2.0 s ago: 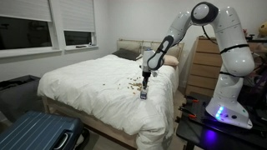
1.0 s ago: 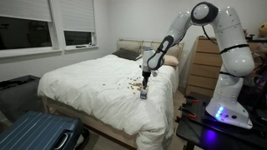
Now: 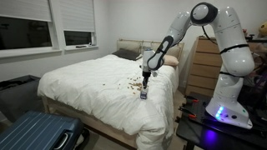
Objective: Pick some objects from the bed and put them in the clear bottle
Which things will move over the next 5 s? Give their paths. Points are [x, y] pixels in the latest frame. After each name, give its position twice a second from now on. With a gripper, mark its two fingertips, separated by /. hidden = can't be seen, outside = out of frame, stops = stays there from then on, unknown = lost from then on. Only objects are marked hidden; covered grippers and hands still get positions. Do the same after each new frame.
gripper: [145, 88]/[145, 89] [145, 87]/[144, 89] [144, 85]/[144, 85] [144, 79]/[144, 79] [146, 75]/[146, 75] [145, 76]/[143, 77] [144, 78]/[141, 81] [144, 81]/[141, 85] [145, 84]/[141, 88] [145, 87]/[141, 91] [144, 89]/[141, 92]

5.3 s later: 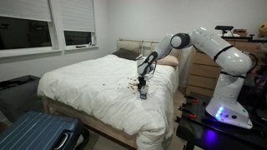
small brown food pellet: hidden hidden hidden hidden hidden [145, 88] [144, 86] stops
gripper: [144, 90]/[141, 92] [144, 90]/[142, 92] [145, 91]/[143, 92] [146, 91]/[145, 92] [146, 91]/[146, 91] [147, 89]/[146, 90] [146, 85]/[146, 85] stops

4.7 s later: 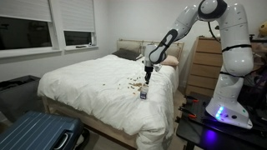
small brown food pellet: [147, 84] [146, 85] [146, 87] [143, 87] [143, 89] [143, 90] hidden hidden hidden hidden hidden
gripper: [147, 84]/[147, 84] [146, 85]/[146, 85] [146, 87]/[146, 87] [144, 87]/[144, 87] [144, 87]/[143, 89] [144, 88]/[143, 89] [143, 88]/[143, 88] [141, 81]/[141, 81] [144, 76]/[144, 76] [147, 74]/[145, 76] [149, 77]/[144, 79]

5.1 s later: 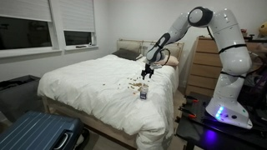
gripper: [149, 78]/[144, 80] [150, 81]/[144, 81] [150, 83]/[143, 84] [150, 86]/[143, 87] [151, 88]/[144, 89] [152, 89]/[145, 90] [150, 90]/[146, 91] [149, 91]/[147, 92] [148, 91]/[148, 91] [147, 89]/[147, 89] [148, 86]/[146, 86]

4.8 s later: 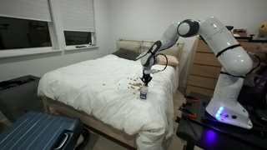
gripper: [147, 86]/[146, 86] [150, 86]/[145, 87] [152, 88]/[145, 89] [152, 90]/[148, 91] [152, 90]/[147, 91] [151, 91]/[148, 92] [150, 90]/[146, 92] [149, 91]/[147, 92] [148, 91]/[148, 91] [147, 89]/[147, 89] [146, 86]/[145, 86]

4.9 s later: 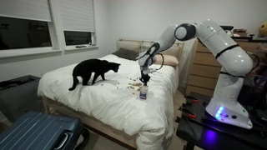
gripper: [146, 86]/[145, 86] [149, 87]/[145, 89] [150, 89]/[144, 91] [148, 90]/[146, 91] [148, 91]/[148, 91] [149, 90]/[146, 91] [150, 89]/[144, 91] [150, 90]/[145, 92] [149, 90]/[144, 92] [147, 91]/[146, 92] [146, 90]/[146, 90]

